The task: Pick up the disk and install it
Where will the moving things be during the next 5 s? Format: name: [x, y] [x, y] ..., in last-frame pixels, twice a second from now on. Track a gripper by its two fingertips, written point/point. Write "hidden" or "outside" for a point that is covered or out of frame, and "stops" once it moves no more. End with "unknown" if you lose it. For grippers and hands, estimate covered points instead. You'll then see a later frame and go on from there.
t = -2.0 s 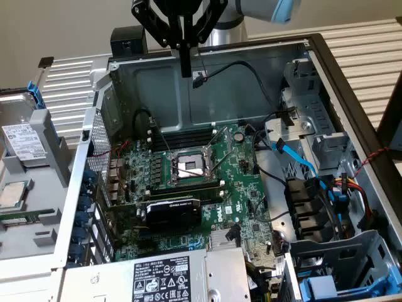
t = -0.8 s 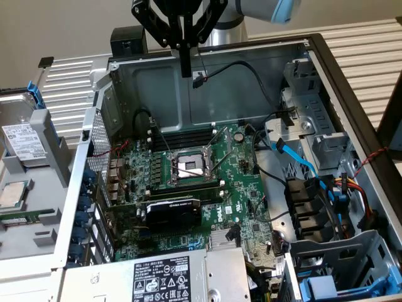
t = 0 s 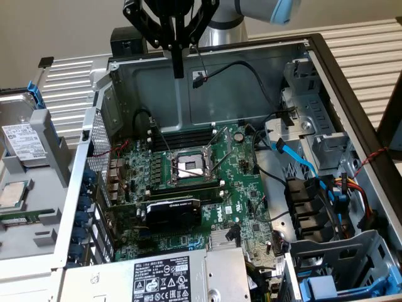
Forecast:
black two-finger gripper: [177, 77]/[182, 77] [165, 79]/[170, 78] [156, 77]/[161, 76] [150, 76]/[155, 76] [149, 77]/[154, 76] [139, 78]/[144, 77] [126, 78]/[131, 78] [111, 79]/[116, 79] [100, 81]/[105, 80] [90, 82]/[95, 81] [81, 84]/[86, 82]

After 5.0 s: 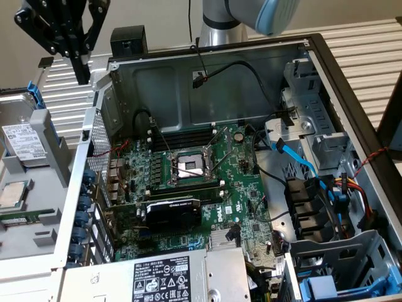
black two-finger gripper: [81, 84]/[86, 82] [65, 86]/[70, 84] [51, 86]/[56, 85] [44, 84]/[49, 82] [36, 82]/[41, 80] [28, 80]/[33, 78] [20, 77]/[25, 75] [14, 75]/[19, 74] [7, 75]/[12, 74] [3, 73]/[7, 71] [0, 70]/[3, 68]

